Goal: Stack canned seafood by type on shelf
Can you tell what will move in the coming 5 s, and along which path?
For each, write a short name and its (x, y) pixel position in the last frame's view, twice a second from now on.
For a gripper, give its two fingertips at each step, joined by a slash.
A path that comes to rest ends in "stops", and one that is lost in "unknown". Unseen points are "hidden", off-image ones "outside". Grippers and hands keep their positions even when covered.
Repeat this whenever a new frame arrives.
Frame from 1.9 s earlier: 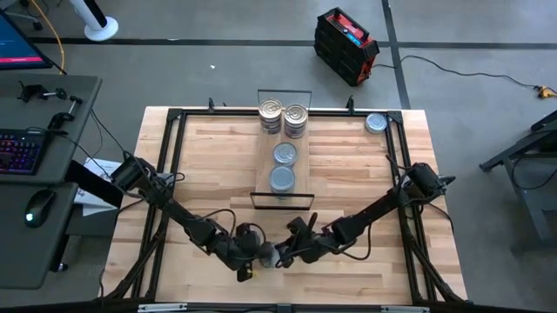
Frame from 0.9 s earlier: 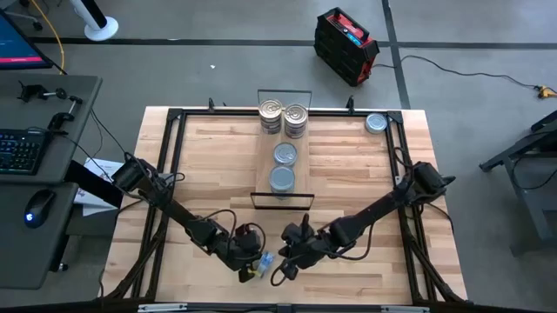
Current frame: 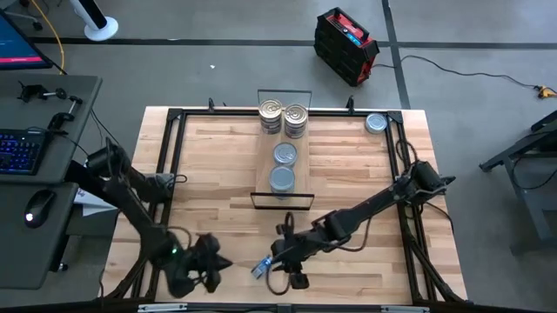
blue-label pull-tab tuna can: (262, 267) (262, 267) (261, 266) hidden hidden (340, 211) (312, 148) (286, 149) (284, 148) stops
robot's left gripper: (234, 262)/(234, 262) (225, 272)/(225, 272) (227, 271)/(227, 271) (230, 268)/(230, 268) (229, 243)/(229, 243) (230, 230)/(230, 230) (258, 189)/(258, 189) (265, 159)/(265, 159) (265, 151)/(265, 151) stops
robot's right gripper: (272, 269)/(272, 264) (269, 276)/(259, 258) (271, 271)/(262, 254) (268, 266)/(264, 258) (318, 265)/(316, 257) (346, 219)/(350, 214) (320, 152)/(321, 145) (296, 148)/(294, 141) (285, 148)/(283, 142) (289, 151)/(287, 143) (290, 151)/(288, 143)

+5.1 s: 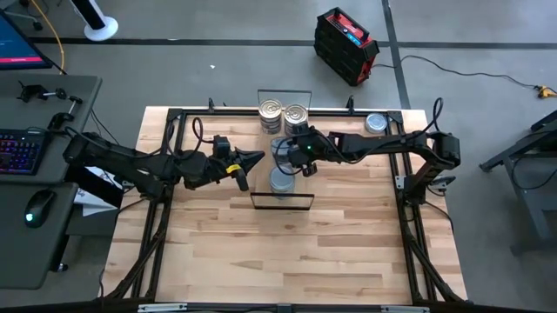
flat silver tuna can: (376, 123) (376, 123) (376, 123) hidden hidden hidden hidden hidden hidden (361, 163) hidden
robot's left gripper: (265, 153)/(265, 153) (265, 153)/(265, 153) (265, 153)/(265, 153) (255, 139)/(255, 139) (256, 138)/(256, 138) (255, 144)/(255, 144) (238, 144)/(238, 145) (236, 156)/(236, 156) (236, 162)/(236, 162) (234, 179)/(234, 179) (249, 213)/(249, 213)
robot's right gripper: (290, 152)/(288, 144) (292, 158)/(288, 144) (292, 158)/(289, 142) (306, 155)/(307, 138) (335, 145)/(344, 132) (367, 119)/(368, 119) (371, 119)/(371, 119) (368, 125)/(368, 125) (359, 143)/(359, 143) (354, 173)/(354, 173) (351, 208)/(351, 208)

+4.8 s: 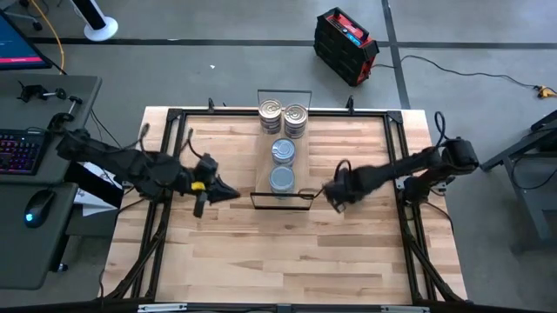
flat silver tuna can: hidden hidden hidden hidden (281, 263) (277, 259) (274, 260) (275, 262) hidden hidden (287, 237)
robot's left gripper: (240, 195)/(240, 195) (253, 267)/(253, 267) (243, 281)/(243, 281) (243, 267)/(243, 267) (266, 280)/(266, 280) (270, 270)/(270, 270) (268, 268)/(268, 268) (268, 267)/(268, 267) (269, 269)/(269, 269) (274, 269)/(274, 269) (274, 268)/(274, 268)
robot's right gripper: (352, 195)/(352, 195) (341, 242)/(341, 242) (307, 274)/(307, 274) (272, 268)/(272, 268) (305, 268)/(305, 268) (293, 255)/(293, 255) (291, 260)/(291, 260) (286, 266)/(286, 266) (280, 266)/(280, 266) (267, 263)/(267, 263) (277, 259)/(277, 259)

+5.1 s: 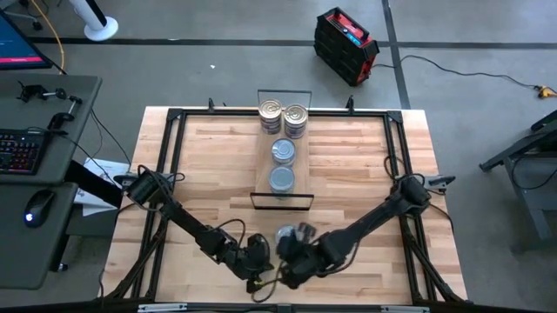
flat silver tuna can: (287, 237) (288, 237) (288, 237) (286, 237) (283, 239) (279, 240) (277, 240) (277, 241) (276, 241) (275, 241) (277, 236)
robot's left gripper: (273, 269)/(273, 269) (278, 246)/(278, 246) (278, 236)/(278, 236) (275, 238)/(275, 238) (275, 241)/(275, 241) (272, 243)/(272, 243) (260, 239)/(260, 239) (261, 243)/(261, 243) (264, 245)/(264, 245) (267, 241)/(267, 241) (272, 234)/(272, 234)
robot's right gripper: (283, 255)/(283, 255) (309, 253)/(309, 253) (302, 241)/(302, 241) (300, 234)/(300, 234) (294, 234)/(294, 234) (293, 234)/(293, 234) (293, 232)/(293, 232) (290, 234)/(290, 234) (288, 236)/(288, 236) (286, 239)/(286, 239) (279, 236)/(279, 236)

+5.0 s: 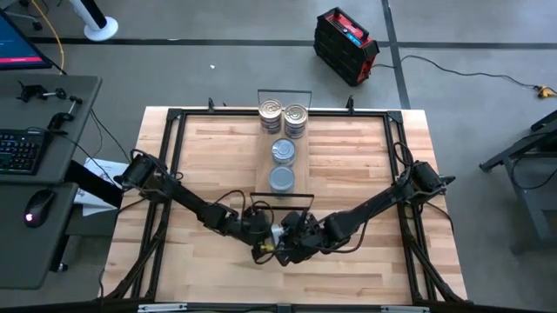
flat silver tuna can: (277, 236) hidden (302, 237) hidden hidden hidden hidden hidden hidden hidden hidden
robot's left gripper: (272, 234)/(272, 234) (286, 245)/(286, 245) (274, 251)/(274, 251) (249, 234)/(249, 234) (223, 206)/(223, 206) (205, 203)/(205, 203) (204, 203)/(204, 203) (204, 203)/(204, 203) (205, 202)/(205, 202) (207, 197)/(207, 197) (207, 197)/(207, 197)
robot's right gripper: (279, 236)/(279, 236) (282, 234)/(282, 234) (296, 235)/(296, 235) (285, 257)/(289, 252) (276, 244)/(286, 238) (289, 239)/(301, 240) (292, 235)/(308, 235) (290, 234)/(315, 236) (294, 232)/(318, 236) (291, 230)/(315, 235) (288, 239)/(311, 240)

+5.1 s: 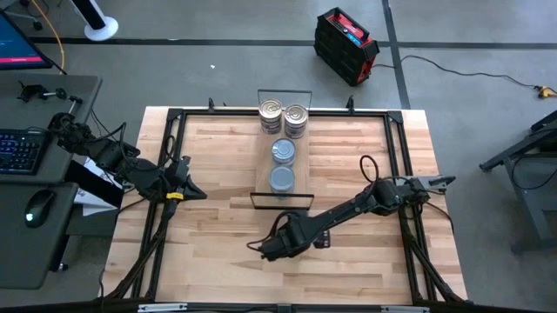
flat silver tuna can: hidden hidden hidden hidden hidden hidden (346, 170) (312, 161) (284, 171) (279, 176) (279, 176)
robot's left gripper: (207, 197)/(207, 197) (207, 197)/(207, 197) (207, 197)/(207, 197) (207, 197)/(207, 197) (207, 197)/(207, 197) (212, 194)/(212, 194) (222, 190)/(222, 190) (239, 162)/(239, 162) (237, 152)/(237, 152) (238, 160)/(238, 160) (238, 163)/(238, 163)
robot's right gripper: (290, 239)/(313, 239) (295, 236)/(311, 236) (293, 243)/(307, 243) (292, 236)/(306, 235) (298, 232)/(305, 232) (328, 243)/(335, 243) (353, 186)/(360, 188) (318, 159)/(320, 159) (289, 171)/(292, 171) (283, 174)/(287, 174) (284, 177)/(288, 178)

